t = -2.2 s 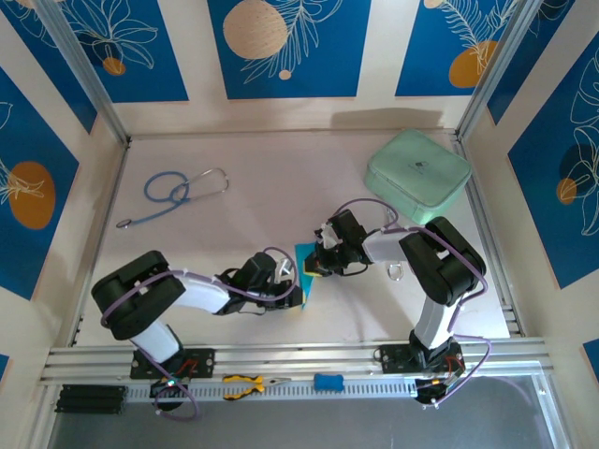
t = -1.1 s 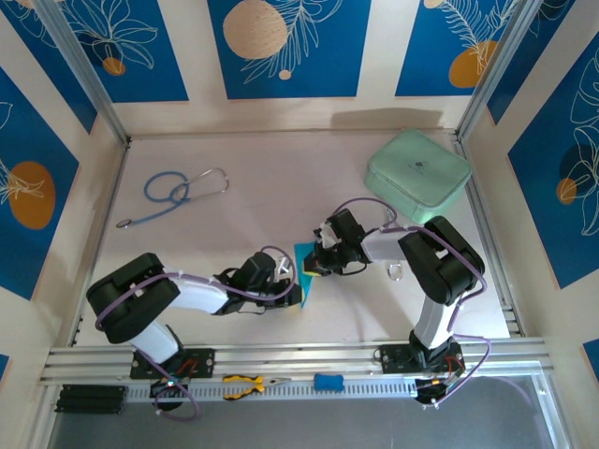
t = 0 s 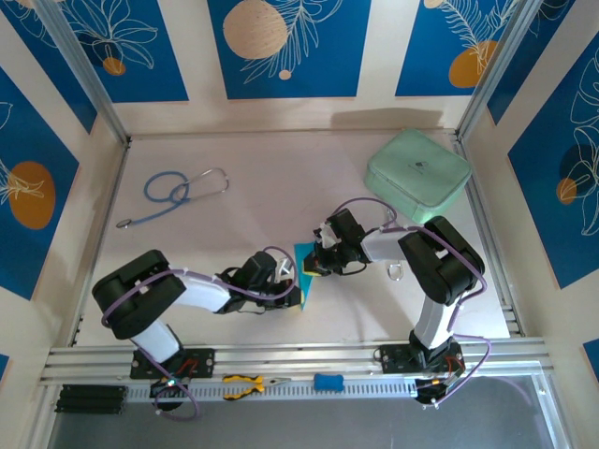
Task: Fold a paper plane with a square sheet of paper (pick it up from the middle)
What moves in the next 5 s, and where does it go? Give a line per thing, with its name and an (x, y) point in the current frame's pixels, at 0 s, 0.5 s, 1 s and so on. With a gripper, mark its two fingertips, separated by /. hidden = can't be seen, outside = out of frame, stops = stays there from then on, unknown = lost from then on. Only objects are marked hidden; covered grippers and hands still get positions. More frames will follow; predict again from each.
robot's left gripper: (302, 301)/(303, 301) (300, 304)/(301, 304) (297, 308)/(300, 308) (310, 285)/(311, 285) (314, 287)/(314, 287) (308, 295)/(309, 295) (303, 313)/(303, 314) (299, 297)/(300, 297) (308, 285)/(308, 285) (306, 284)/(306, 284) (304, 290)/(304, 290)
robot's right gripper: (305, 272)/(305, 272) (305, 272)/(305, 272) (305, 272)/(305, 272) (304, 272)/(305, 272) (304, 272)/(305, 272) (304, 272)/(305, 272) (304, 272)/(305, 272) (304, 272)/(305, 272) (304, 272)/(304, 272) (305, 273)/(305, 273) (321, 258)/(323, 259)

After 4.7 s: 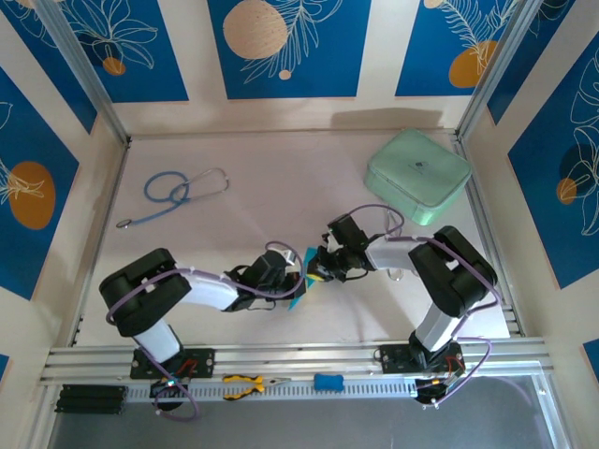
robot's left gripper: (304, 286)/(304, 286) (304, 290)/(304, 290) (304, 291)/(304, 291) (305, 290)/(305, 290) (306, 290)/(306, 290) (306, 290)/(306, 290) (306, 290)/(306, 290) (306, 290)/(306, 290) (305, 291)/(306, 291) (304, 292)/(305, 292) (316, 281)/(317, 281)
robot's right gripper: (309, 273)/(310, 274) (315, 265)/(316, 266) (312, 277)/(312, 277) (324, 264)/(325, 264) (334, 256)/(335, 257) (340, 246)/(341, 247) (324, 264)/(325, 264) (341, 251)/(341, 252) (328, 257)/(329, 257) (327, 266)/(327, 266) (328, 266)/(329, 266)

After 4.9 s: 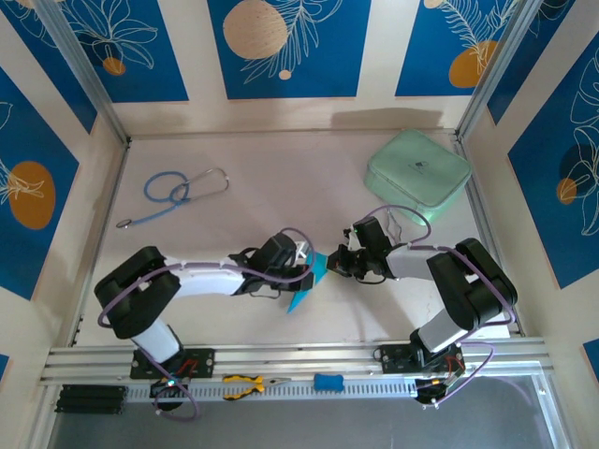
blue paper plane: (312, 273) (311, 274) (311, 274) (311, 273) (311, 273) (311, 273) (311, 272) (311, 271) (297, 265) (265, 255) (266, 258)
robot's left gripper: (312, 283)/(313, 283) (316, 287)/(316, 287) (292, 303)/(292, 303) (276, 291)/(281, 290) (289, 282)/(295, 282) (292, 285)/(297, 285) (296, 287)/(301, 287) (301, 288)/(304, 288) (291, 273)/(291, 273) (261, 270)/(261, 270) (260, 273)/(261, 273)
robot's right gripper: (328, 266)/(329, 266) (328, 266)/(329, 266) (326, 266)/(327, 266) (324, 261)/(326, 262) (323, 279)/(327, 281) (320, 282)/(324, 283) (316, 285)/(319, 287) (315, 286)/(318, 287) (321, 280)/(324, 282) (324, 281)/(328, 283) (317, 283)/(322, 284)

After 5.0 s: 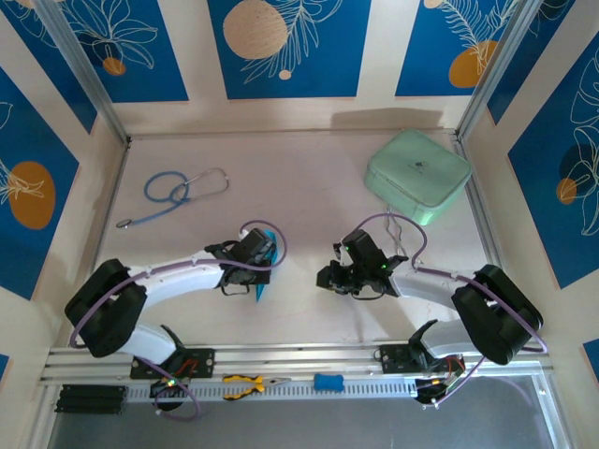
blue paper plane: (266, 258) (268, 260) (266, 260) (266, 260) (266, 261) (270, 261) (276, 261) (282, 259) (283, 259) (280, 261) (278, 263)
robot's left gripper: (260, 273)/(261, 273) (261, 274)/(264, 274) (260, 274)/(264, 274) (259, 275)/(264, 275) (260, 276)/(263, 276) (261, 278)/(266, 278) (265, 277)/(272, 278) (270, 275)/(286, 276) (269, 277)/(285, 277) (268, 270)/(286, 268) (201, 240)/(236, 237)
robot's right gripper: (318, 283)/(322, 284) (317, 282)/(321, 284) (317, 283)/(321, 284) (317, 283)/(321, 285) (316, 284)/(321, 286) (316, 284)/(321, 286) (317, 283)/(322, 285) (329, 269)/(334, 271) (330, 271)/(336, 273) (332, 271)/(338, 274) (361, 218)/(383, 221)

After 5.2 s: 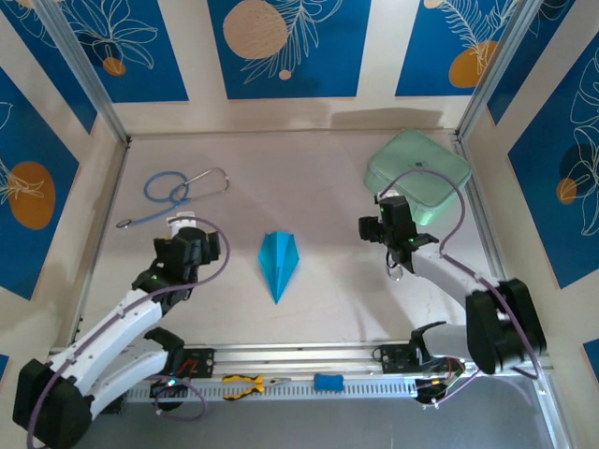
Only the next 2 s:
robot's left gripper: (170, 238)/(207, 234) (167, 231)/(201, 230) (169, 219)/(202, 218) (169, 214)/(202, 213) (169, 214)/(202, 213)
robot's right gripper: (368, 222)/(392, 219) (375, 218)/(396, 214) (378, 207)/(409, 205) stops

